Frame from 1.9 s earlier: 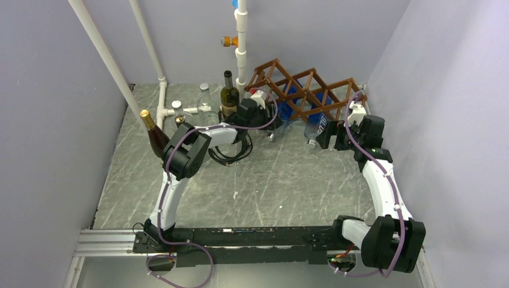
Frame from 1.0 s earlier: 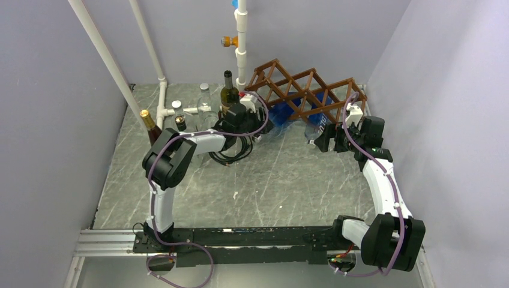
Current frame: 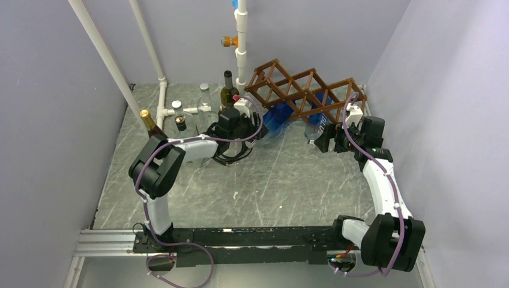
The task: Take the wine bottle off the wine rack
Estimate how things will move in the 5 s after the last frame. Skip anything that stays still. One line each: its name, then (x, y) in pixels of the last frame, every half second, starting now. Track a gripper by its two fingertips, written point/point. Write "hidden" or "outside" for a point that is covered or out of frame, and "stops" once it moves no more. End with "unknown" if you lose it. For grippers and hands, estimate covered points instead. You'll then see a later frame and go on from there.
blue square glass bottle: (273, 123) (269, 127) (266, 130) (265, 134) (265, 135) (264, 140) (263, 149) (263, 155) (264, 158) (265, 161) (267, 165)
robot's left gripper: (259, 129)/(269, 130) (255, 134)/(265, 136) (252, 138)/(263, 140) (252, 144)/(263, 145) (251, 144)/(261, 145) (248, 150)/(259, 150) (246, 157)/(257, 158) (246, 163)/(256, 164) (247, 164)/(258, 163) (249, 166)/(259, 164) (250, 170)/(259, 168)
robot's right gripper: (315, 141)/(335, 139) (315, 141)/(335, 139) (315, 142)/(334, 139) (314, 143)/(333, 139) (312, 145)/(330, 140) (308, 154)/(323, 144) (303, 158)/(311, 138) (295, 168)/(297, 144) (286, 172)/(283, 146) (278, 176)/(272, 150) (274, 175)/(268, 149)

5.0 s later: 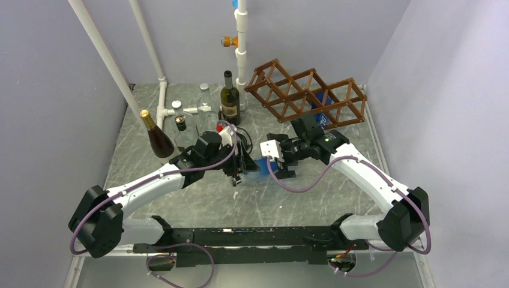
blue square glass bottle: (267, 165) (270, 168) (271, 169) (273, 170) (276, 172) (279, 175) (283, 173) (287, 171) stops
robot's left gripper: (250, 171)/(259, 168) (251, 174)/(261, 170) (255, 172)/(264, 168) (256, 174)/(265, 169) (258, 167)/(269, 162) (249, 142)/(261, 145) (242, 138)/(253, 152) (251, 143)/(258, 169) (269, 144)/(275, 171) (281, 147)/(285, 174) (288, 149)/(291, 175)
robot's right gripper: (274, 175)/(268, 150) (272, 179)/(265, 155) (270, 182)/(264, 160) (269, 179)/(264, 163) (271, 182)/(266, 166) (273, 185)/(269, 169) (278, 182)/(275, 165) (281, 180)/(278, 164) stops

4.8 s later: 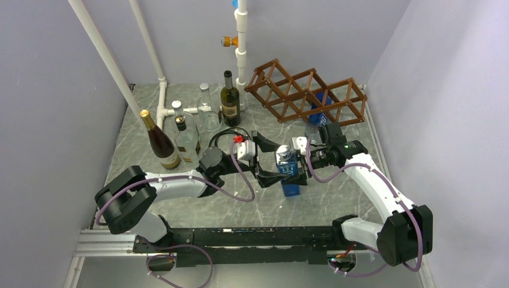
blue square glass bottle: (288, 173) (288, 173) (288, 173) (286, 176) (279, 175) (265, 171) (245, 166) (223, 160) (207, 160) (188, 158) (174, 159)
robot's left gripper: (287, 149)/(290, 175) (290, 150)/(293, 174) (292, 151)/(294, 170) (293, 152)/(295, 169) (287, 153)/(290, 169) (273, 148)/(279, 164) (249, 139)/(258, 154) (223, 135)/(236, 147) (202, 136)/(217, 145) (179, 135)/(196, 140) (158, 138)/(176, 138)

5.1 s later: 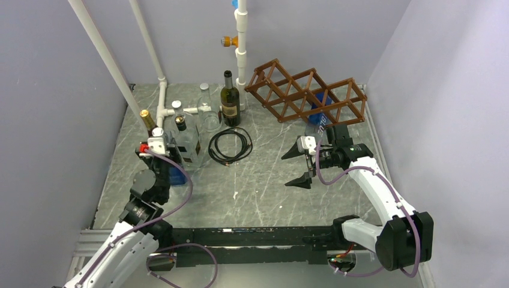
robot's left gripper: (154, 139)/(172, 138) (145, 142)/(168, 137) (138, 138)/(166, 132) (139, 135)/(168, 134) (175, 132)/(199, 140) (201, 132)/(219, 142) (243, 146)/(257, 157) (245, 138)/(259, 153) (238, 133)/(253, 149) stops
robot's right gripper: (285, 184)/(282, 159) (285, 184)/(282, 158) (285, 184)/(282, 159) (286, 183)/(283, 158) (289, 179)/(288, 155) (291, 176)/(291, 152) (296, 168)/(299, 146) (298, 164)/(306, 146) (305, 153)/(322, 147) (313, 142)/(333, 144) (312, 140)/(330, 145)

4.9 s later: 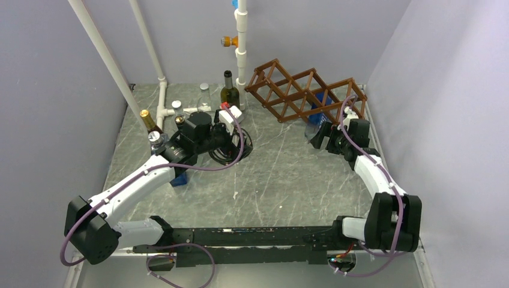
blue square glass bottle: (318, 117) (318, 117) (319, 117) (319, 117) (319, 118) (319, 121) (318, 127) (317, 131) (318, 134) (316, 143) (312, 153)
robot's right gripper: (312, 140)/(330, 145) (311, 132)/(328, 139) (310, 129)/(327, 137) (310, 126)/(324, 134) (311, 124)/(321, 131) (311, 130)/(320, 137) (313, 136)/(322, 142) (313, 140)/(322, 146) (314, 144)/(323, 150) (316, 149)/(325, 155) (314, 161)/(323, 169)

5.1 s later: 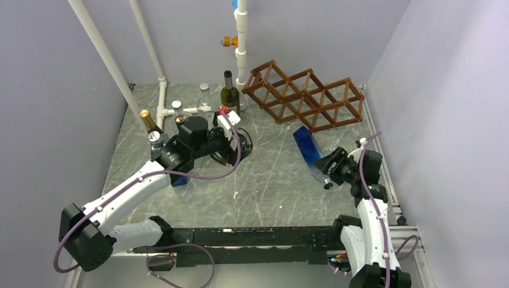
blue square glass bottle: (312, 155) (307, 154) (299, 153) (285, 152) (280, 156) (278, 158) (278, 159) (278, 159) (278, 159) (276, 160) (273, 163)
robot's left gripper: (236, 132)/(251, 151) (246, 141)/(255, 164) (254, 149)/(258, 176) (273, 146)/(273, 174) (283, 147)/(282, 173) (288, 150)/(287, 176) (288, 153)/(286, 177) (287, 152)/(285, 175) (286, 153)/(285, 170) (285, 153)/(285, 170) (282, 155)/(282, 171)
robot's right gripper: (314, 162)/(323, 169) (310, 162)/(318, 170) (306, 159)/(313, 166) (295, 157)/(303, 159) (291, 166)/(298, 165) (290, 166)/(297, 165) (289, 167)/(296, 166) (289, 167)/(296, 166) (289, 167)/(296, 165) (289, 167)/(296, 161) (292, 167)/(297, 157)

